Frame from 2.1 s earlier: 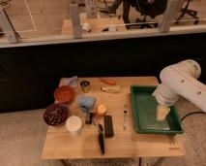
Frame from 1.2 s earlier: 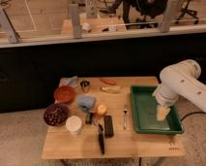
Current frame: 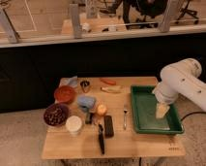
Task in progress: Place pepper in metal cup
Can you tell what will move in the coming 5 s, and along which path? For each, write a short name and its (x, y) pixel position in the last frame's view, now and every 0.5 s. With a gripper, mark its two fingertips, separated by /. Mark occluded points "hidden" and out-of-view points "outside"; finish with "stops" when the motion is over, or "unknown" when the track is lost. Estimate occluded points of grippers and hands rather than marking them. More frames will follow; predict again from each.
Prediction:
robot's right gripper: (159, 119)/(153, 96) (150, 101)/(146, 80) (137, 85)/(134, 66) (133, 82)/(130, 64) (124, 81)/(123, 64) (112, 83)/(114, 66) (110, 83)/(115, 67) (109, 84)/(115, 70) (108, 85)/(116, 72) (107, 85)/(116, 73) (106, 86)/(115, 74)

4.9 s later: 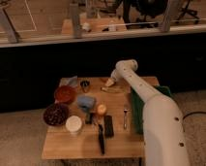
red chili pepper: (108, 81) (108, 81) (108, 81) (108, 81) (108, 81) (108, 81) (109, 81) (109, 80) (108, 80) (107, 81) (104, 79)
robot's right gripper: (106, 86)/(115, 74) (104, 85)/(113, 74) (105, 85)/(111, 76) (105, 81)/(109, 76) (106, 80)/(107, 78) (104, 85)/(110, 75) (104, 86)/(110, 76) (104, 87)/(110, 77) (105, 86)/(110, 79) (107, 83)/(108, 82) (107, 81)/(108, 80)

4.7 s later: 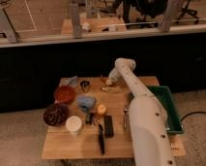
red chili pepper: (106, 81) (102, 77) (96, 75) (89, 78) (86, 79) (85, 80) (83, 81) (82, 81) (81, 81) (83, 80) (84, 79)
robot's right gripper: (107, 83)/(108, 82) (106, 79)/(107, 78) (100, 79)/(100, 78) (93, 80)/(93, 79) (91, 82)/(91, 81) (89, 83)/(89, 82) (87, 85)/(87, 80) (86, 86)/(86, 80) (85, 90)/(86, 76) (85, 91)/(85, 75) (90, 90)/(91, 75)

